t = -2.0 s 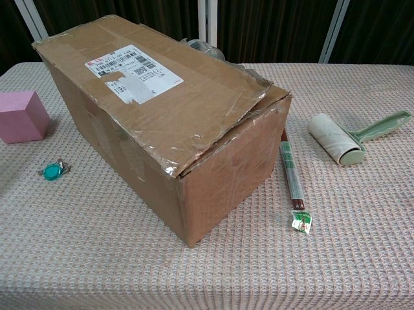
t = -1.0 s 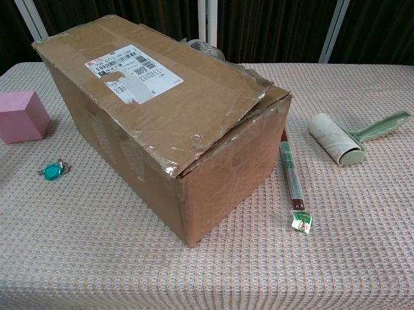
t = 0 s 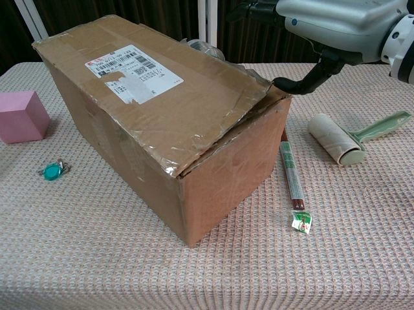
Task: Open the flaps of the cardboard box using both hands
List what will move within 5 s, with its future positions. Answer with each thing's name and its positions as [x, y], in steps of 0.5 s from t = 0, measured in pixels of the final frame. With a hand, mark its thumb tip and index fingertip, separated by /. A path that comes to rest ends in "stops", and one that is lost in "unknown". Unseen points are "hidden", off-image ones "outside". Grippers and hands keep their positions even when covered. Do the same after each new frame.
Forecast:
brown cardboard box: [163, 121] [162, 118] [157, 116] [146, 120] [139, 129] [135, 138] [135, 138] [137, 136] [150, 130] [155, 127] [156, 127]
left robot hand: outside outside outside outside outside outside outside [49, 97]/[51, 18] [84, 99]/[107, 10] [93, 91]/[114, 2] [102, 86]/[116, 4]
right robot hand: [274, 81]/[228, 19] [251, 91]/[199, 17] [202, 62]/[160, 0] [98, 48]/[75, 0] [61, 54]/[49, 0] [121, 32]/[100, 0] outside outside outside outside outside

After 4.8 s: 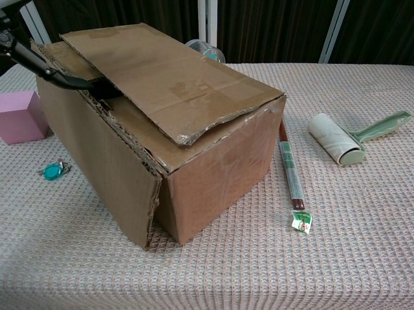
brown cardboard box: [155, 127] [158, 126] [162, 124] [166, 119] [169, 113] [171, 110] [169, 116] [168, 119] [164, 118] [157, 116] [152, 113]
left robot hand: [93, 85]/[111, 0] [115, 87]/[122, 9] [140, 91]/[138, 19] [142, 52]/[144, 0] outside outside outside [210, 44]/[223, 0] [157, 79]/[183, 11] [129, 60]/[129, 5] outside

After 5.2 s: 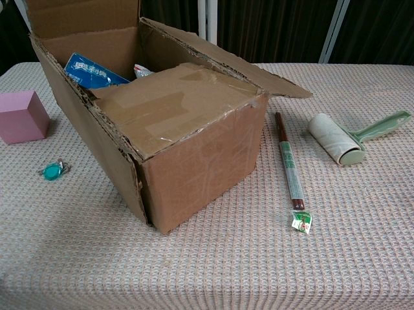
brown cardboard box: [151, 111] [151, 111] [153, 115] [153, 115] [153, 115] [153, 115] [153, 115] [155, 115] [157, 111] [159, 110] [162, 112]
right robot hand: outside outside outside outside [246, 33]/[217, 13] [157, 51]/[142, 67] [153, 58]/[141, 75] [157, 36]/[143, 55] [178, 0]/[159, 8] outside outside

